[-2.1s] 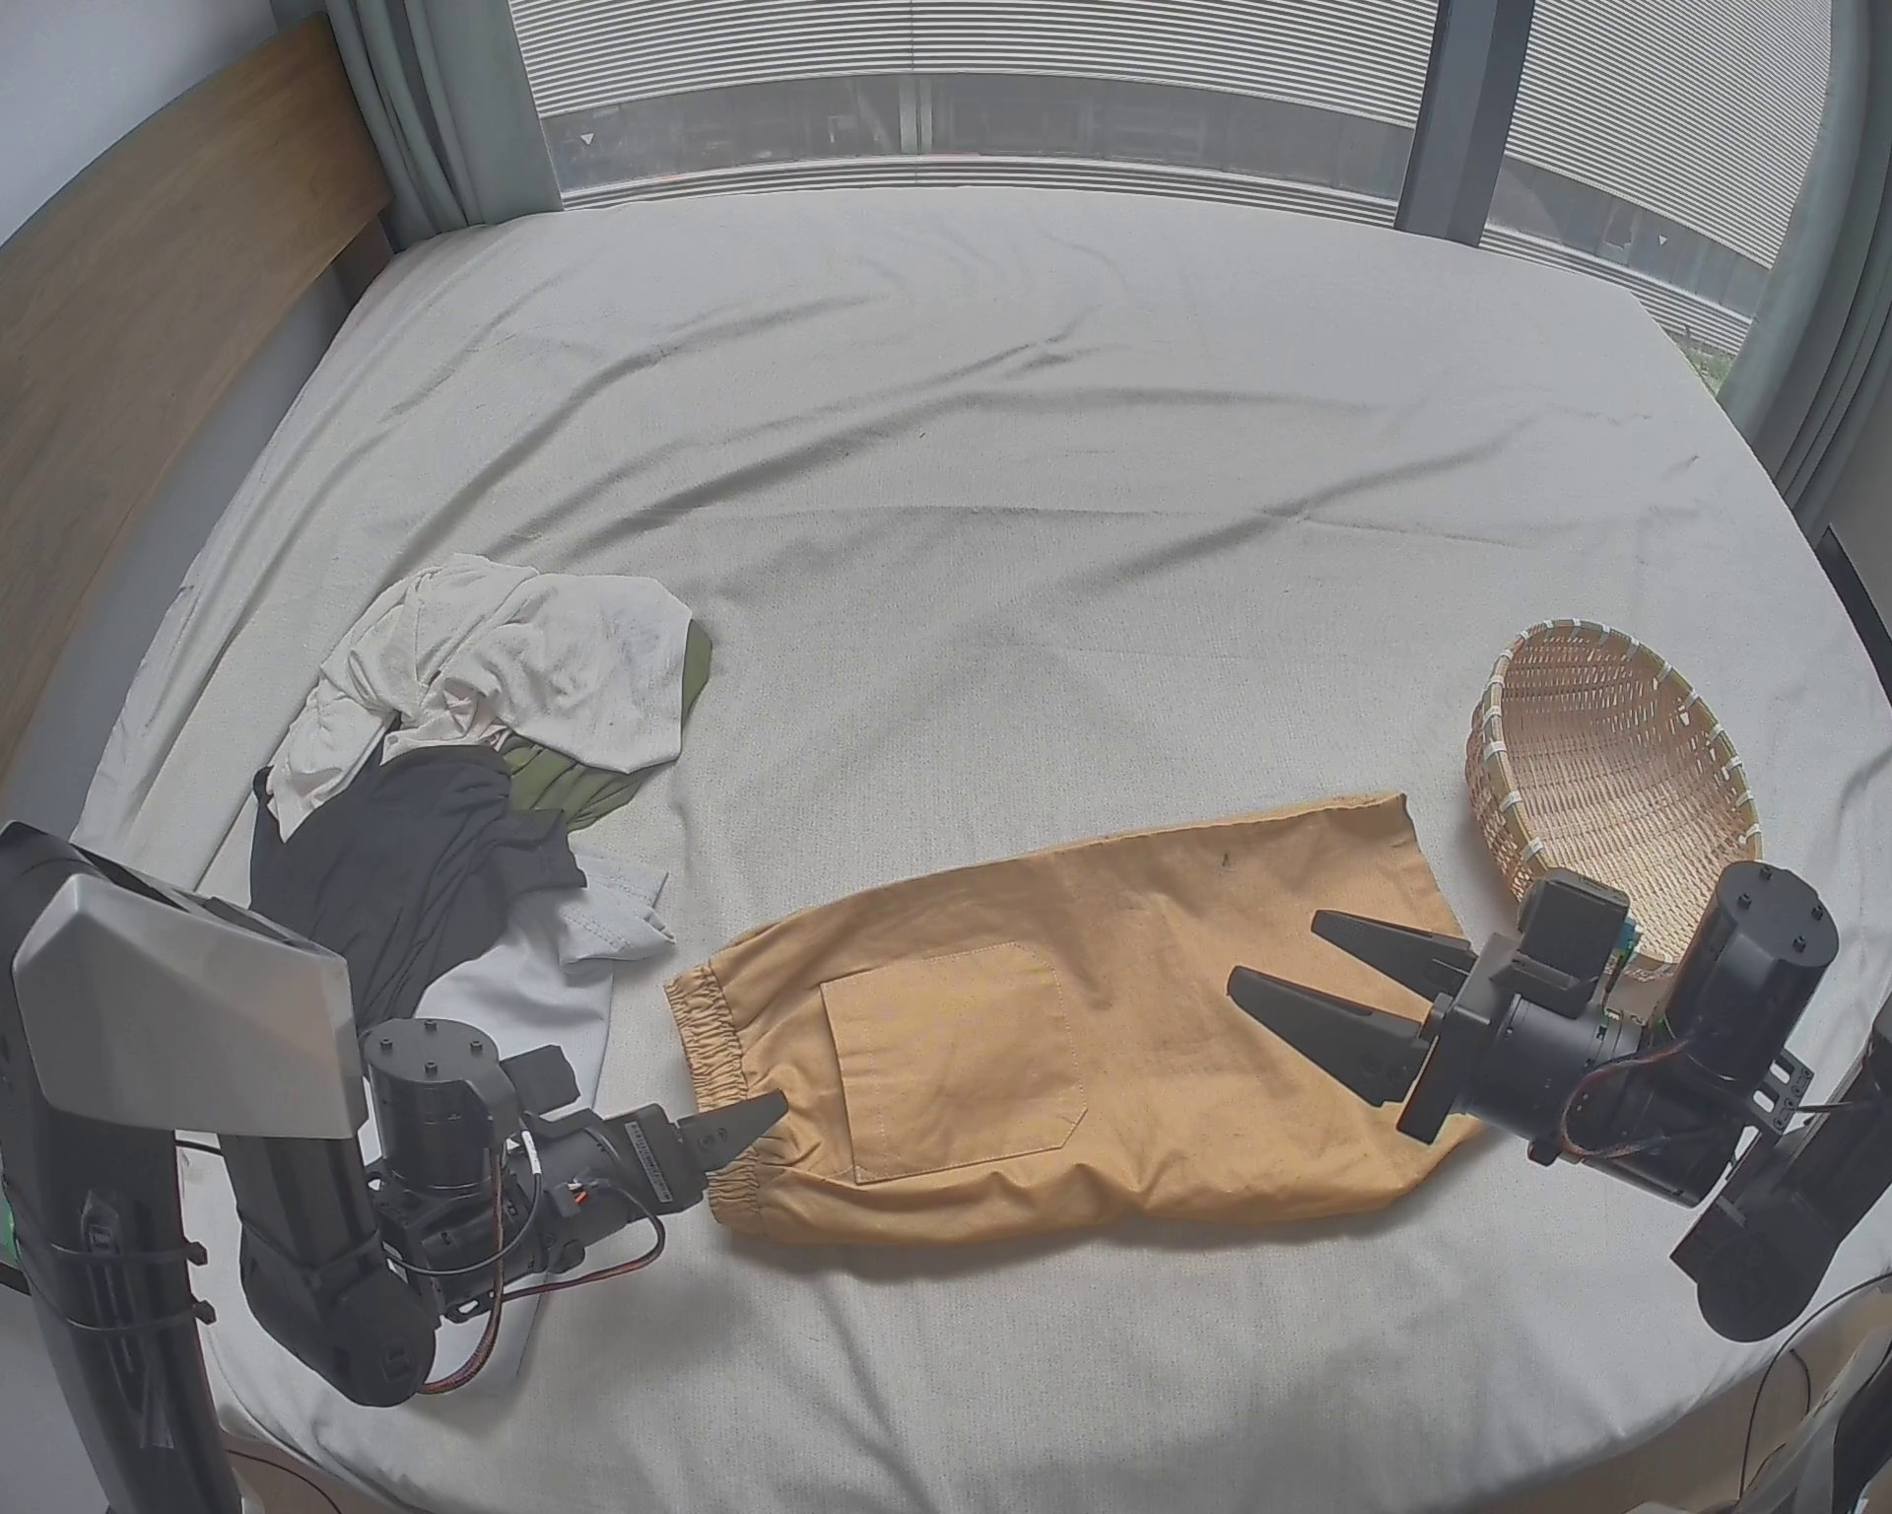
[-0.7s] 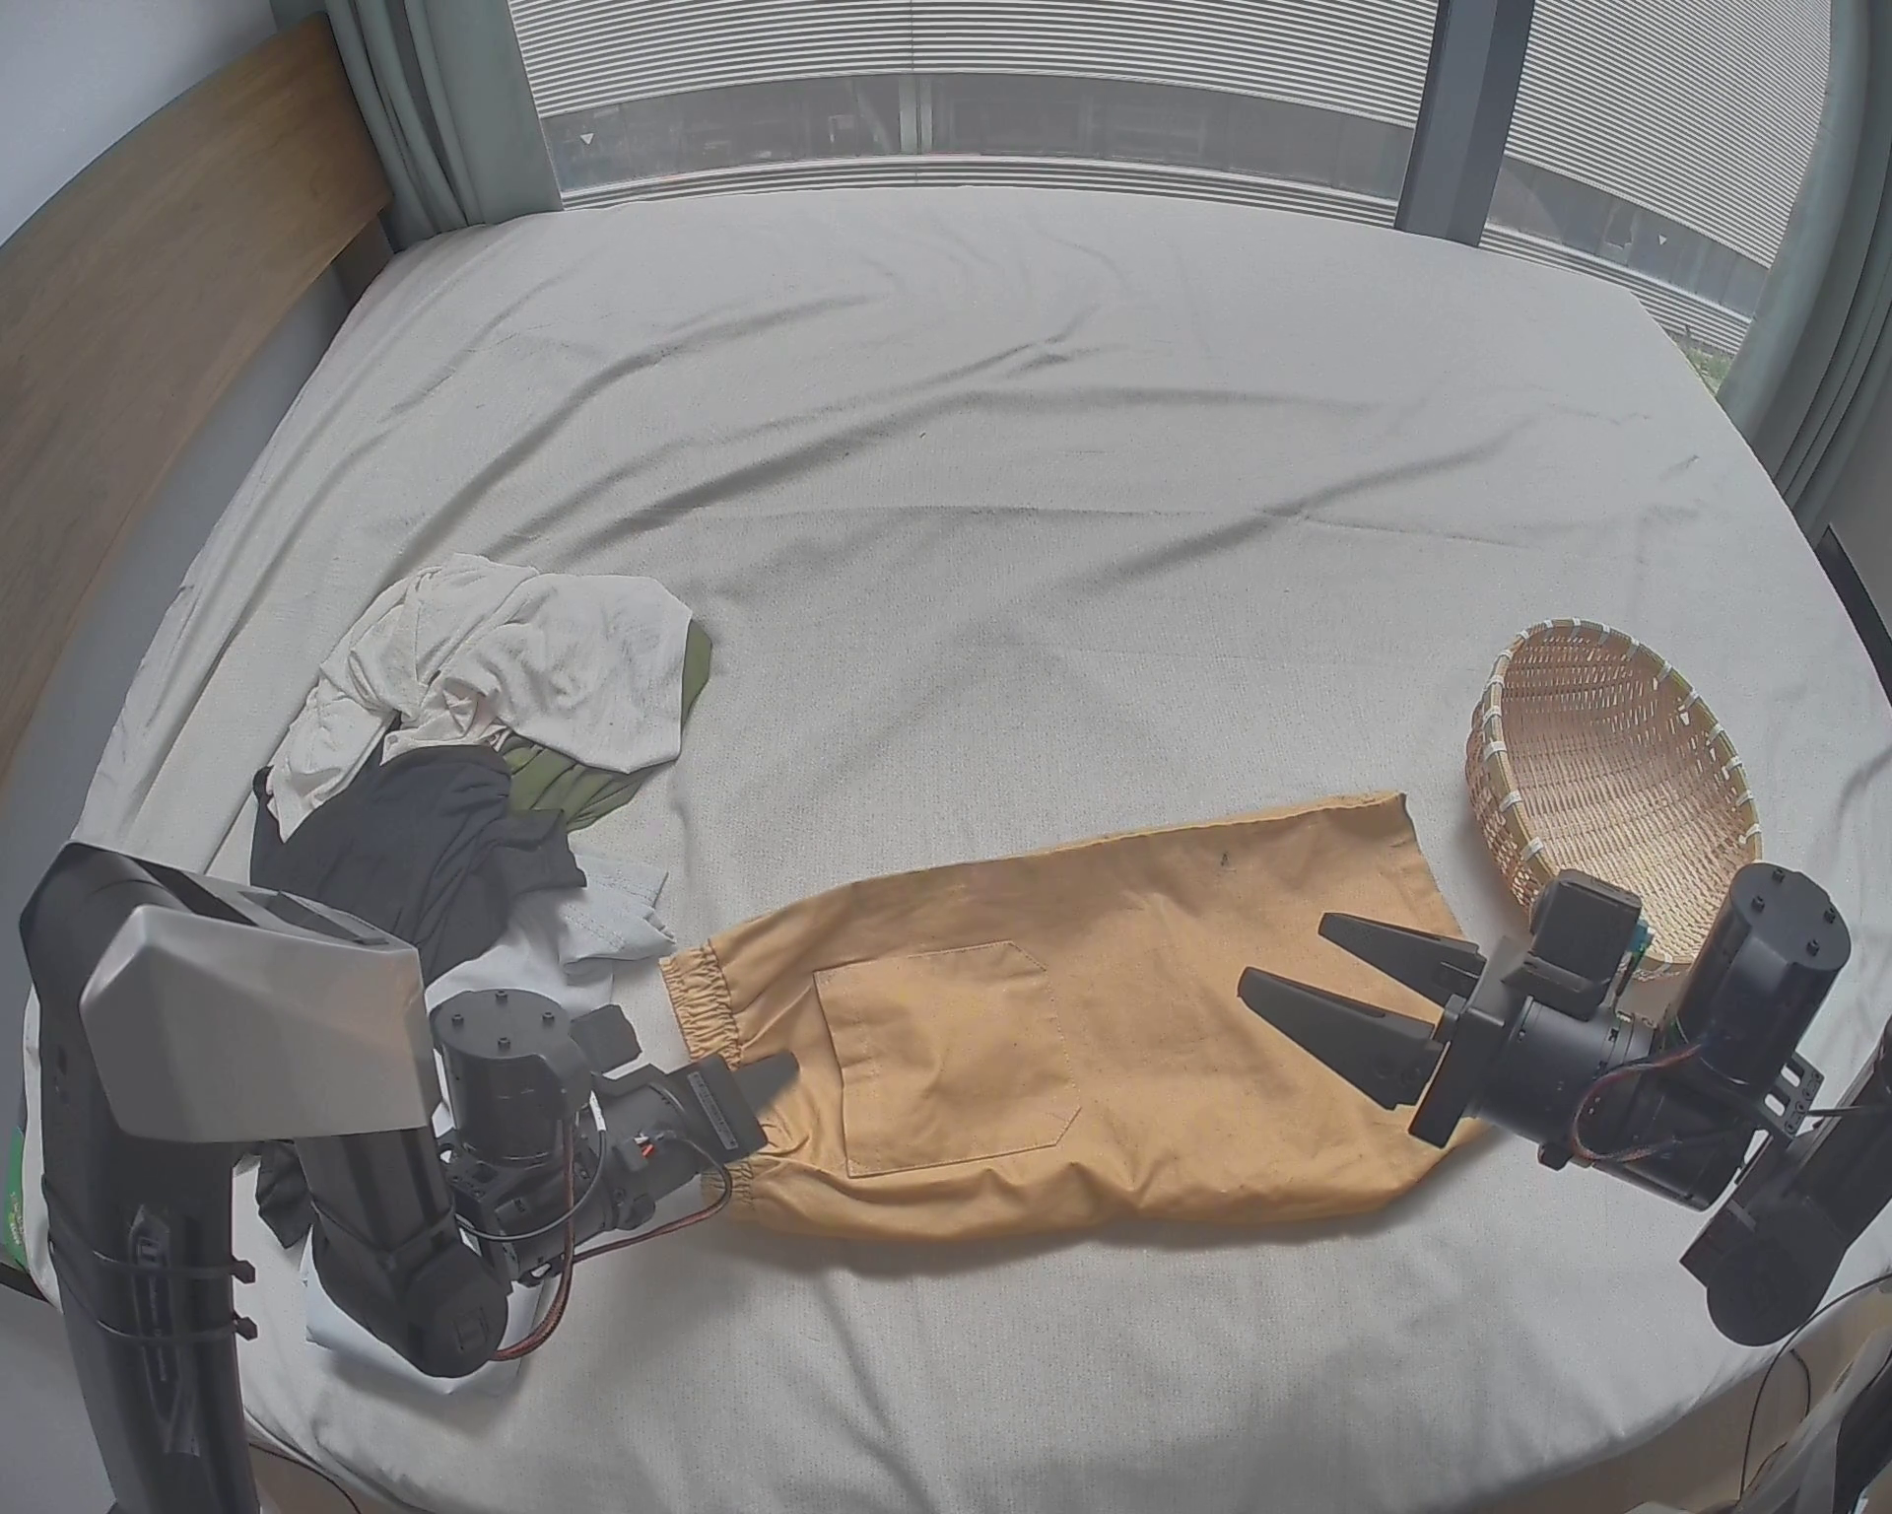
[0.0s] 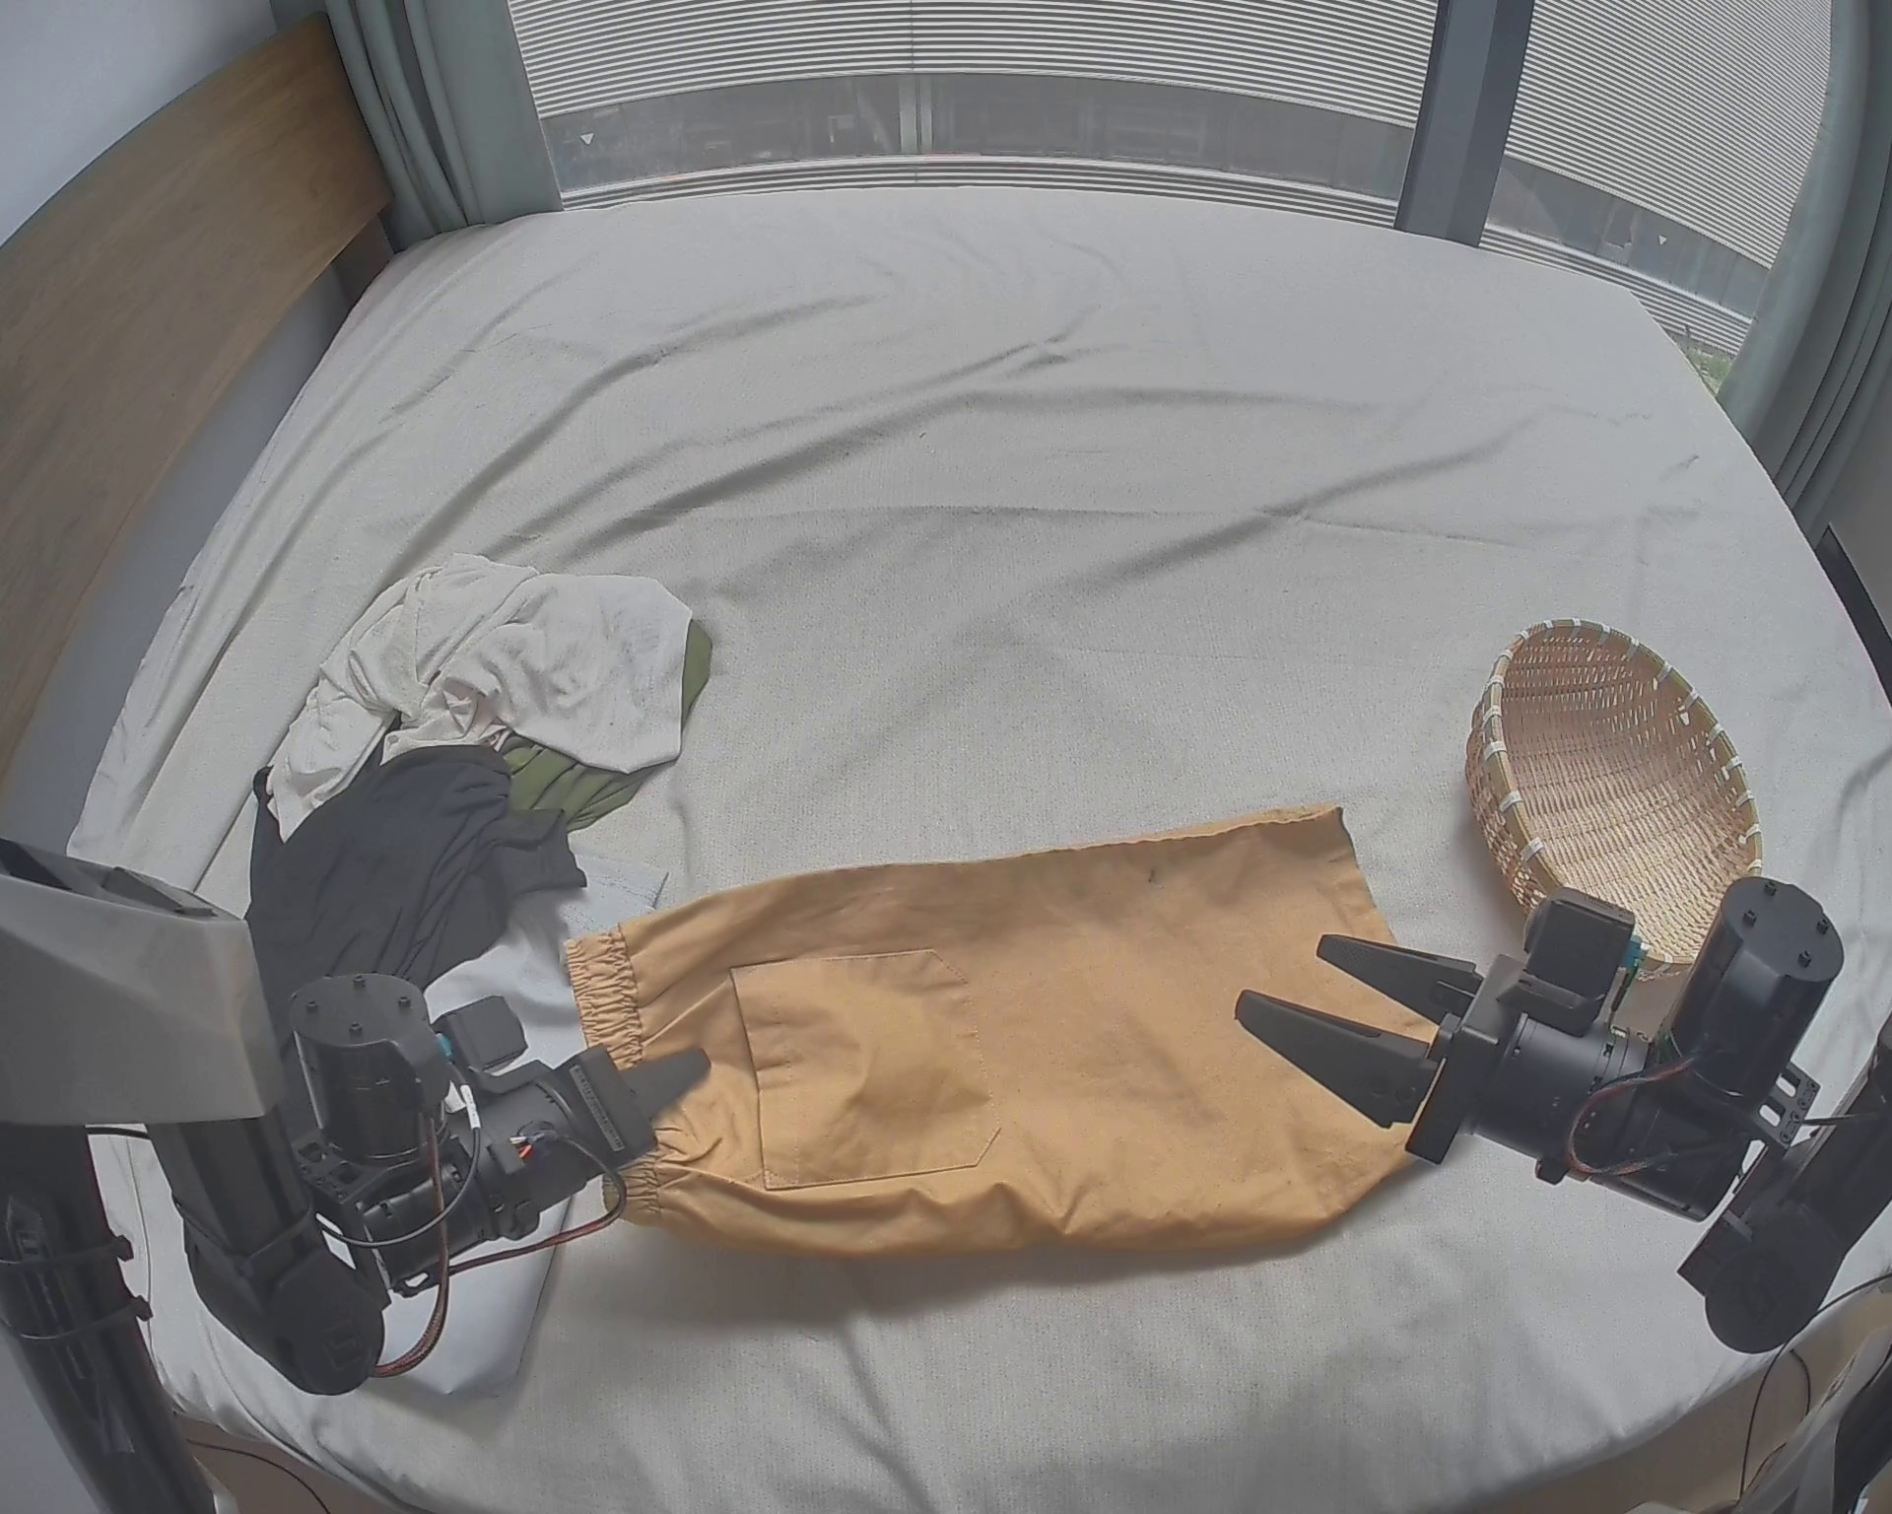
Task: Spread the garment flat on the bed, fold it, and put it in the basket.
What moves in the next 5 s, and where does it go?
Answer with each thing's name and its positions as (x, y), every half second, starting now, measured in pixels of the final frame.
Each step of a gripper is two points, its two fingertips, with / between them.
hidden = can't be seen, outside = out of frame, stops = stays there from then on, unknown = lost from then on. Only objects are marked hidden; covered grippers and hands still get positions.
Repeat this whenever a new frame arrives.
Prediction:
tan shorts: (1011, 1041) (964, 1050) (922, 1062) (881, 1073) (916, 1070) (952, 1068) (1015, 1059) (1057, 1048) (1078, 1041) stops
robot's left gripper: (686, 1064)/(697, 1059) (637, 1054)/(647, 1048) (595, 1056)/(604, 1051) (522, 1063)/(530, 1057) (604, 1045)/(613, 1041) (736, 996)/(746, 994) (861, 986)/(873, 985) (970, 955)/(983, 954) (1067, 952)/(1080, 951) (1129, 961)/(1142, 960) (1128, 959)/(1165, 954)
robot's right gripper: (1248, 995)/(1328, 938) (1237, 1016)/(1319, 958) (1243, 1020)/(1325, 964) (1242, 1022)/(1324, 966) (1241, 1024)/(1323, 968) (1241, 1024)/(1323, 969) (1247, 1018)/(1329, 966) (1255, 1005)/(1336, 957) (1275, 985)/(1353, 944) (1285, 970)/(1362, 935) (1296, 961)/(1370, 927)

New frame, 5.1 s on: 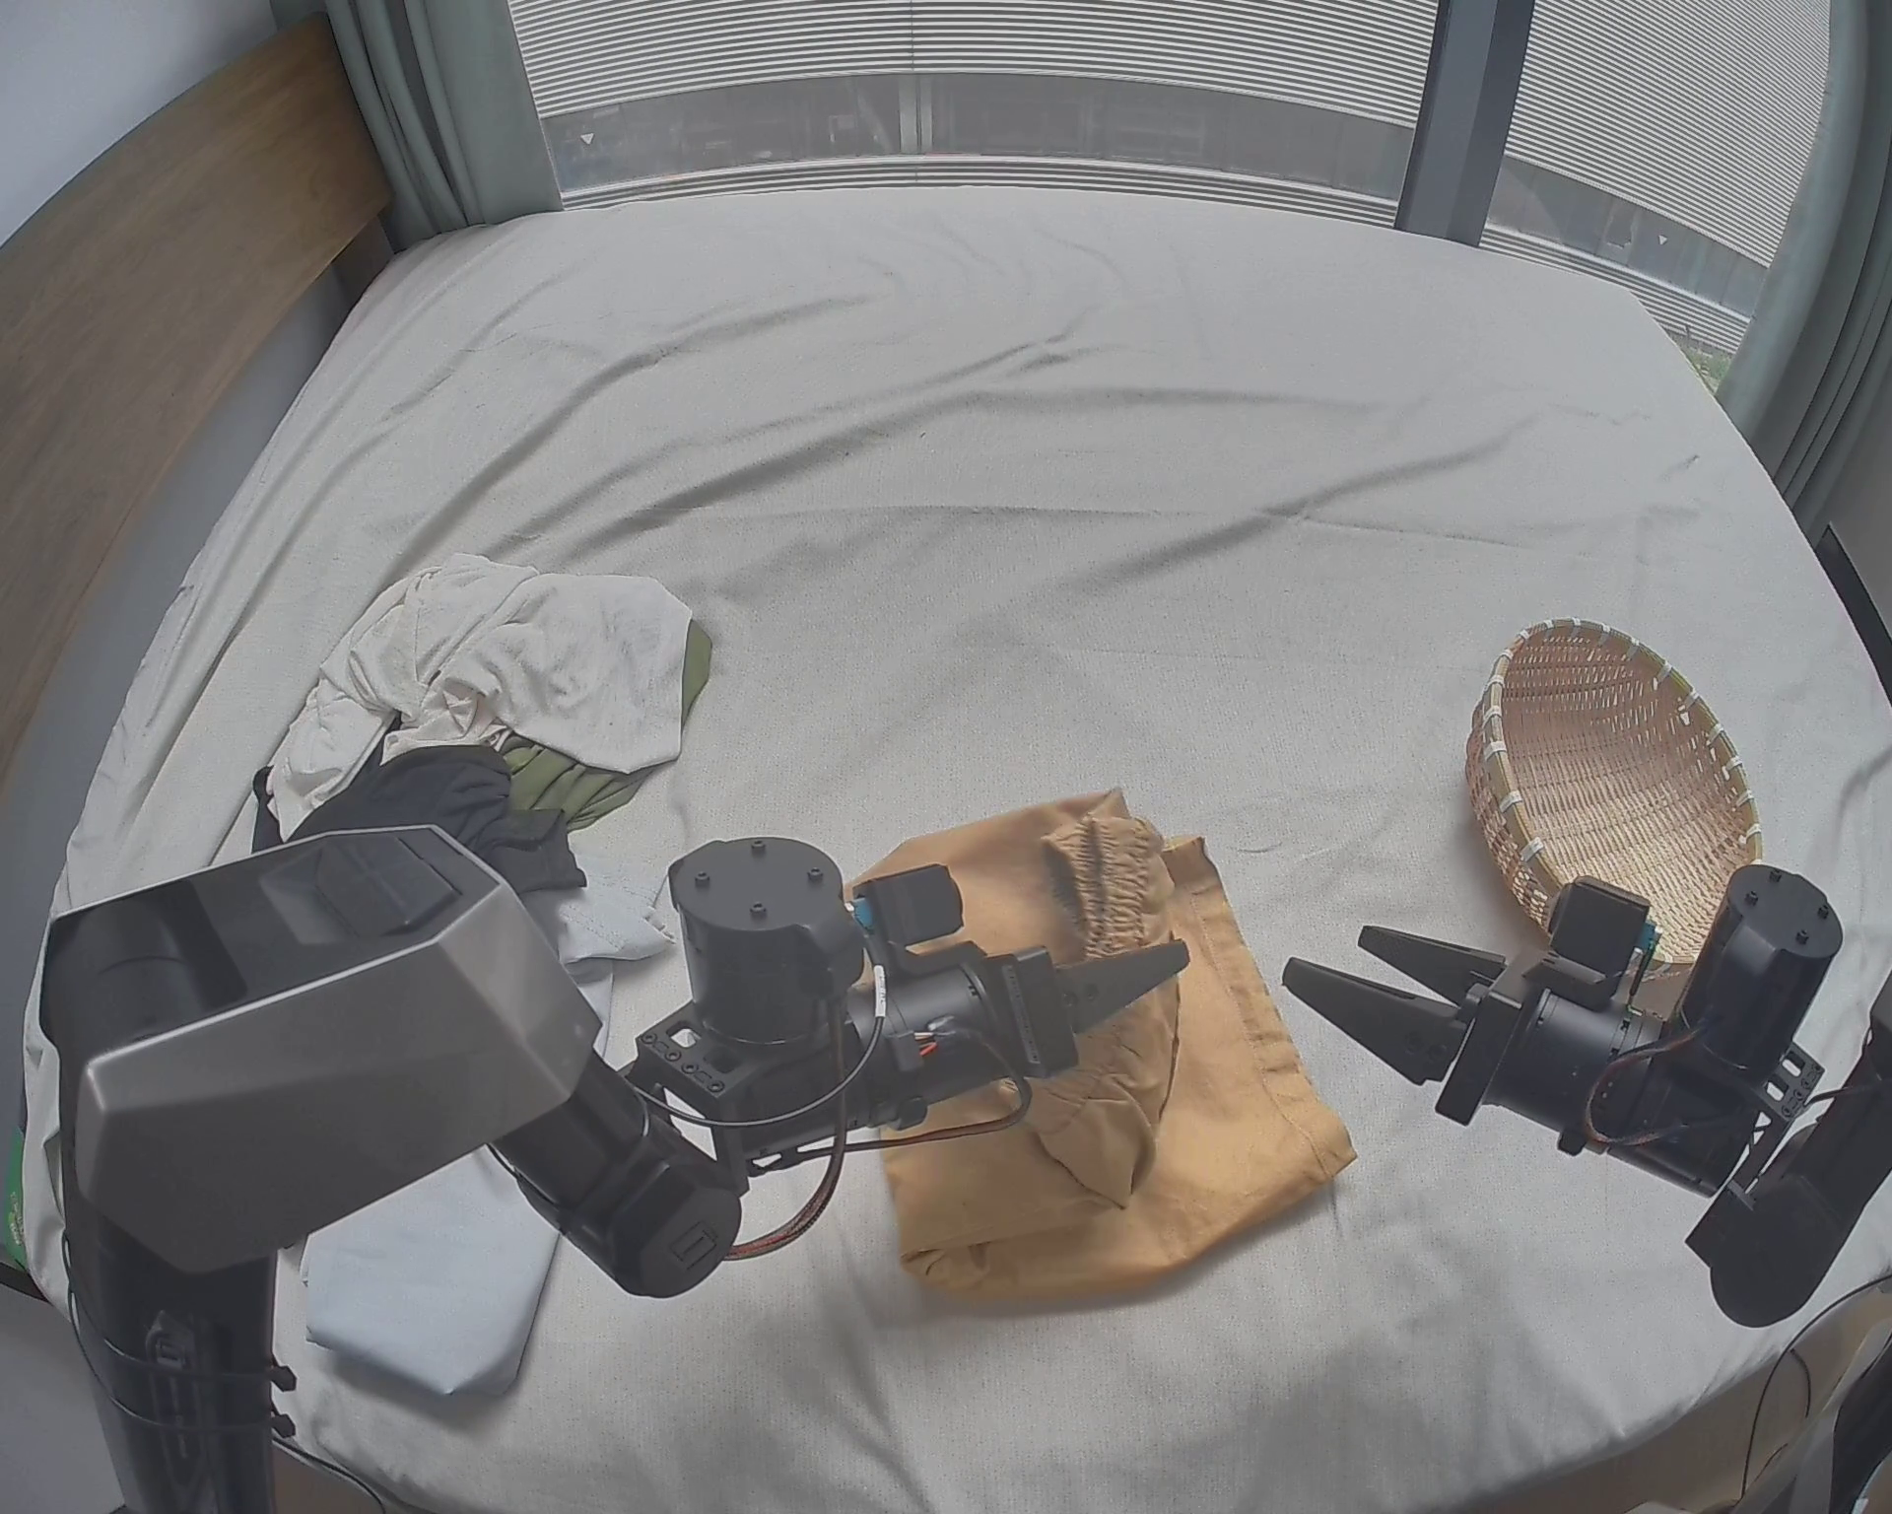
robot's left gripper: (1108, 956)/(1187, 946) (1067, 953)/(1182, 935) (860, 977)/(970, 956) (672, 973)/(767, 957) (632, 971)/(730, 965) (633, 981)/(732, 977) (645, 1005)/(746, 1004) stops
robot's right gripper: (1297, 959)/(1371, 926) (1297, 963)/(1371, 930) (1289, 988)/(1365, 951) (1282, 1089)/(1365, 1052) (1306, 1140)/(1391, 1120) (1290, 1172)/(1377, 1155) (1266, 1175)/(1354, 1158) (1230, 1156)/(1317, 1136) (1208, 1145)/(1296, 1125) (1235, 1140)/(1250, 1137) (1233, 1121)/(1246, 1117)

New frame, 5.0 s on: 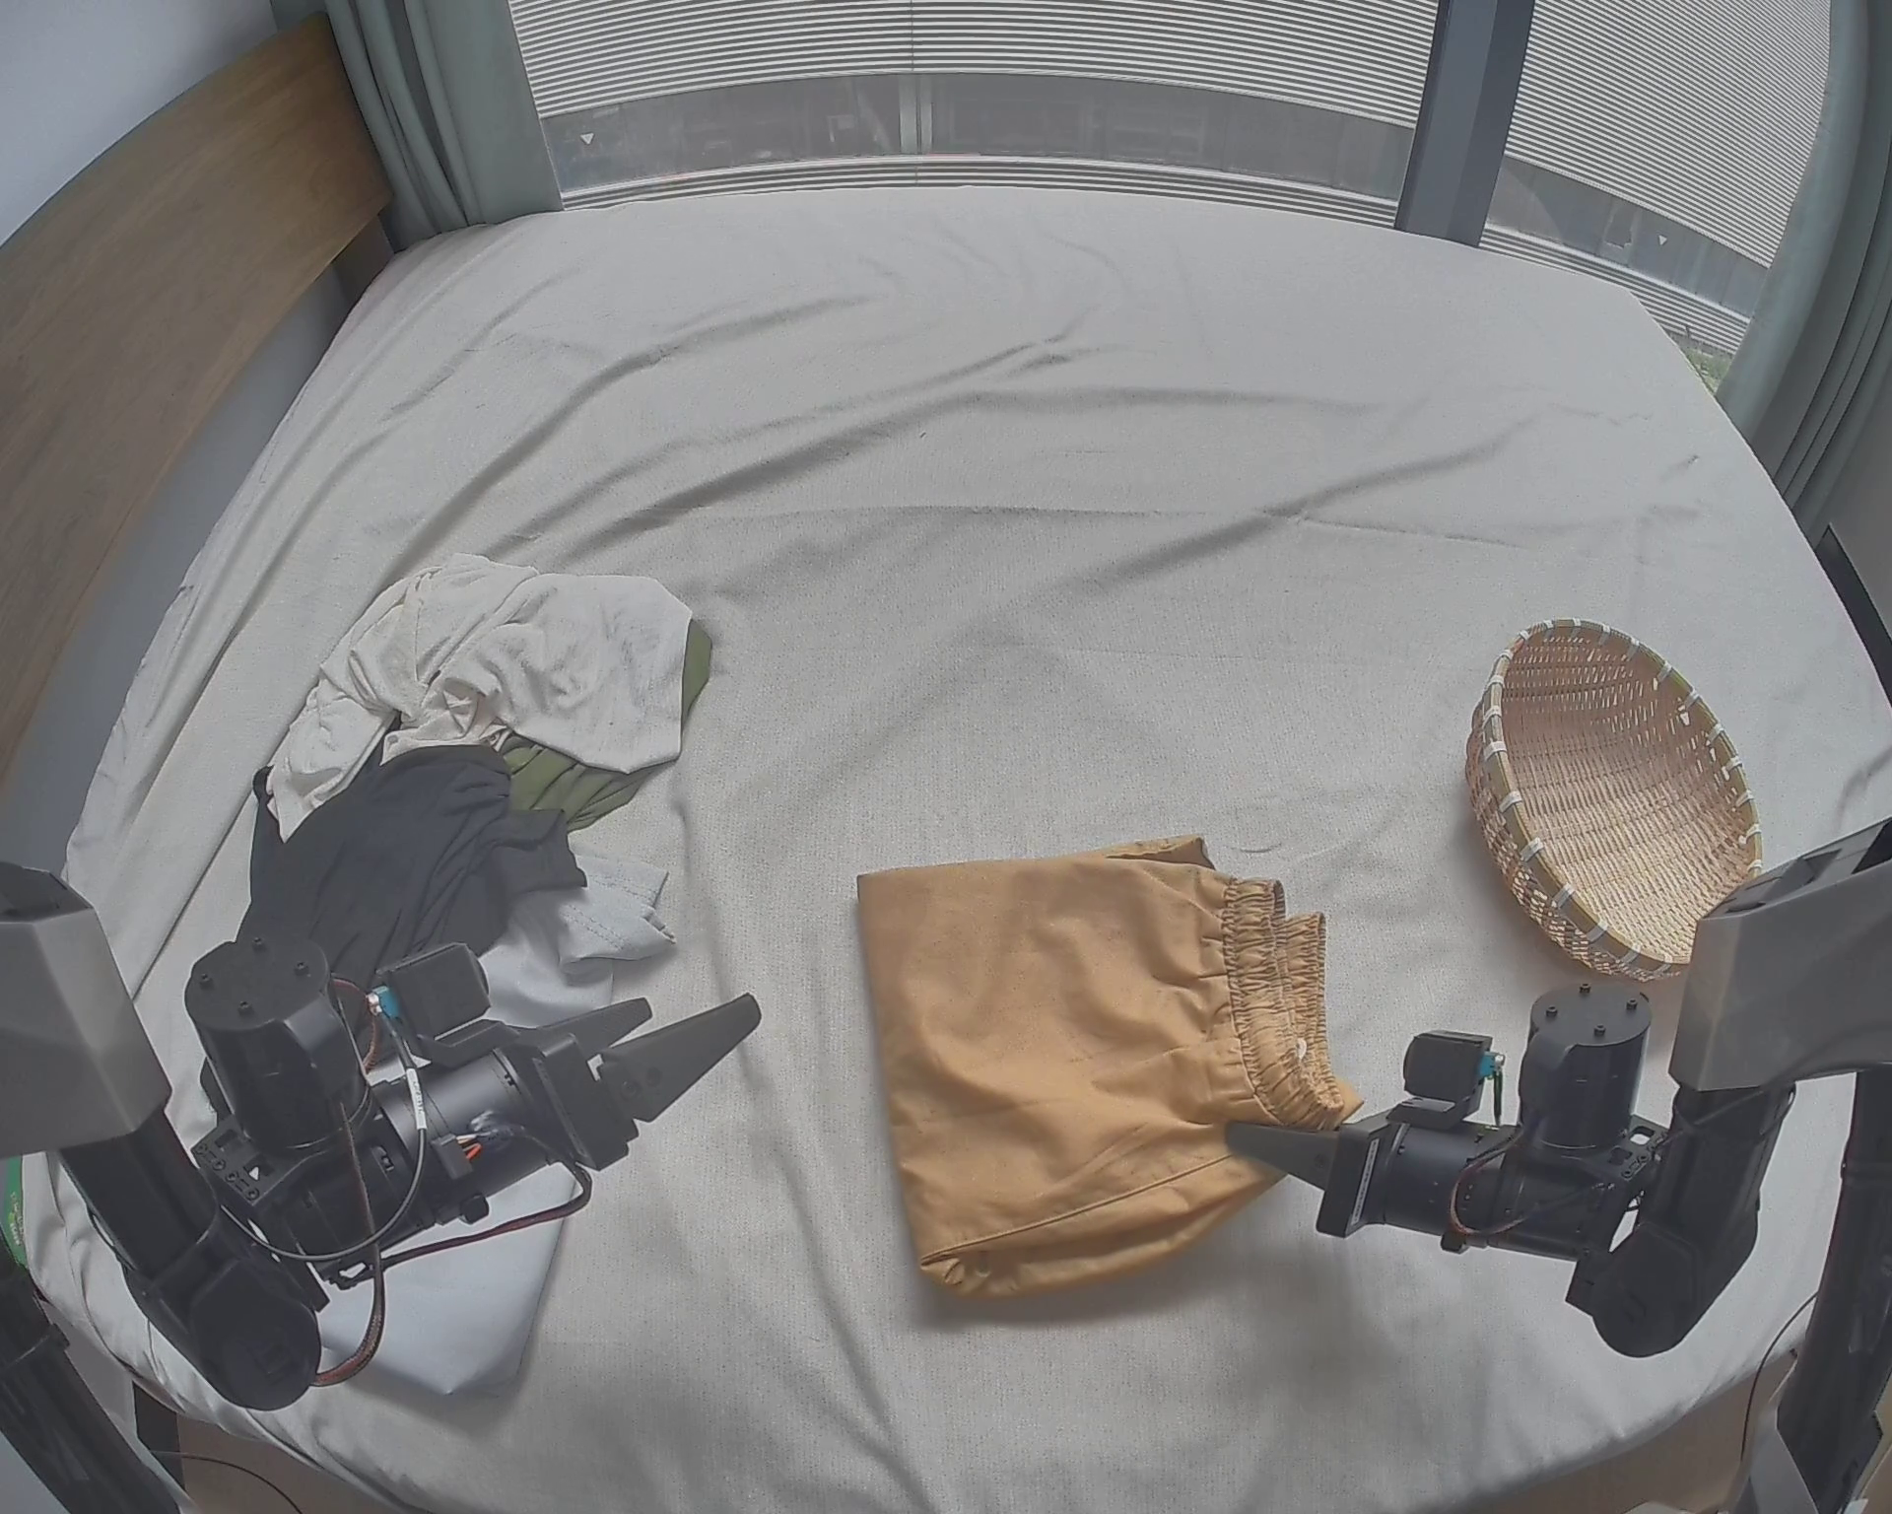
tan shorts: (1088, 1056) (1091, 1082) (1094, 1088) (1145, 993) (1300, 833) (1500, 659) (1582, 638) (1635, 656) (1630, 704) (1639, 798) (1620, 798)
robot's left gripper: (645, 1004)/(749, 1009) (641, 1002)/(745, 1006) (640, 1002)/(745, 1006) (640, 1001)/(744, 1006) (642, 1003)/(747, 1008) (644, 1005)/(750, 1013) (644, 1005)/(750, 1013) (644, 1003)/(750, 1012) (643, 1000)/(749, 1009) (613, 930)/(714, 950) (409, 972)/(485, 1029)
robot's right gripper: (1233, 1121)/(1246, 1117) (1203, 1089)/(1214, 1078) (1224, 1061)/(1230, 1041) (1270, 944)/(1276, 929) (1453, 735)/(1461, 732) (1628, 567)/(1637, 571) (1713, 574)/(1723, 579) (1720, 619)/(1730, 624) (1686, 630)/(1747, 660) (1690, 660)/(1756, 685) (1665, 950)/(1730, 895)

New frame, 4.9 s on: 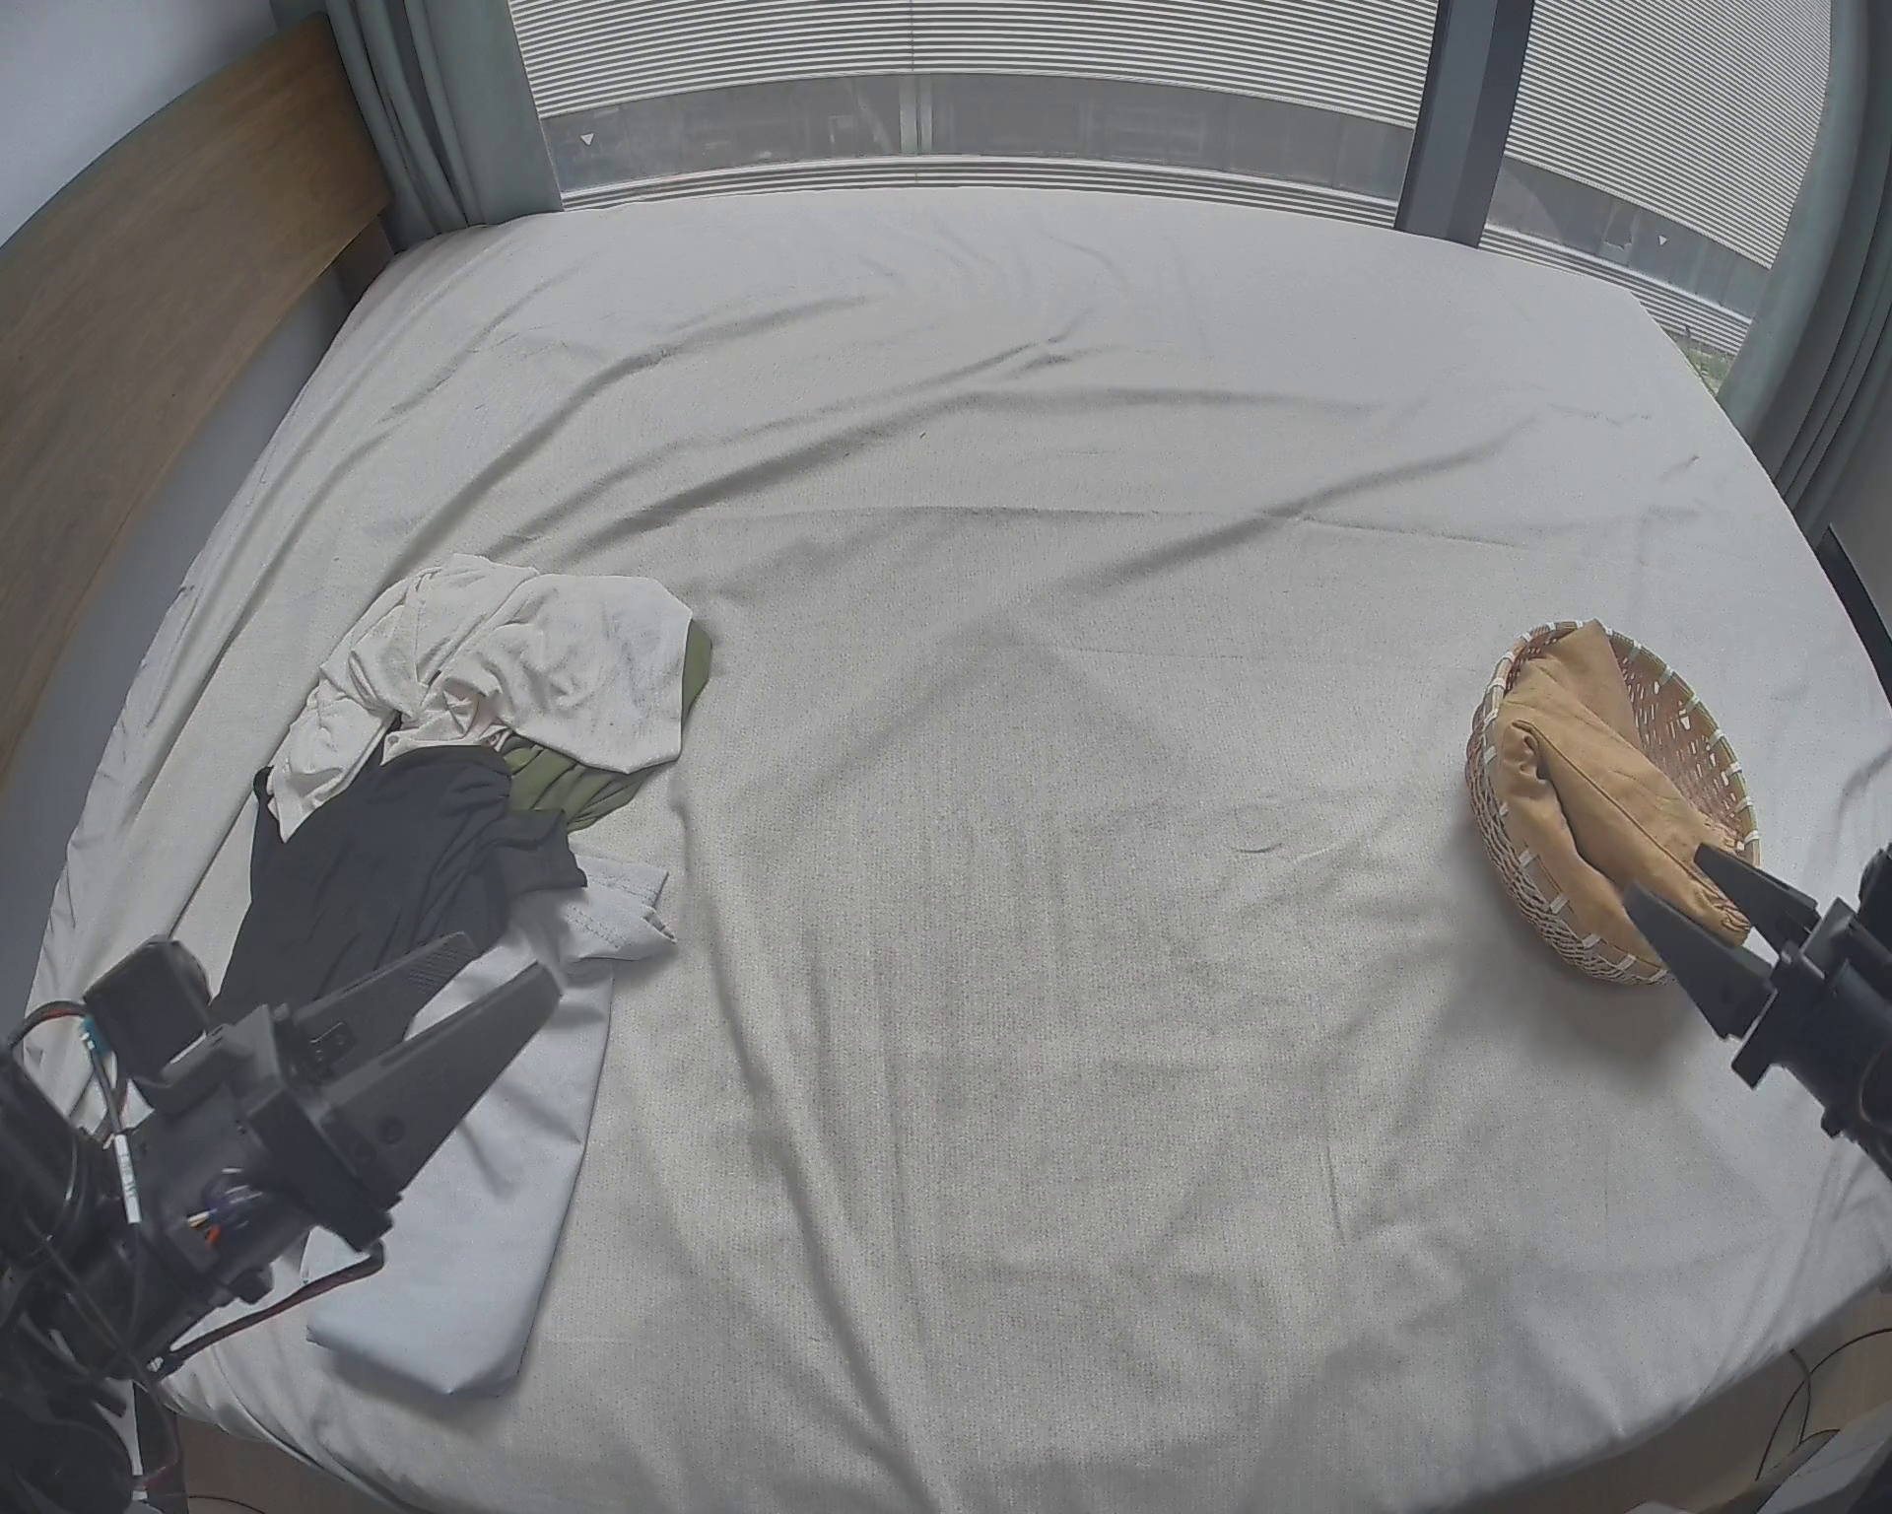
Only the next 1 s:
robot's left gripper: (447, 948)/(525, 993) (285, 1137)/(356, 1230) (118, 1250)/(231, 1316)
robot's right gripper: (1646, 900)/(1712, 858) (1750, 1161)/(1810, 1065) (1799, 1230)/(1890, 1177)

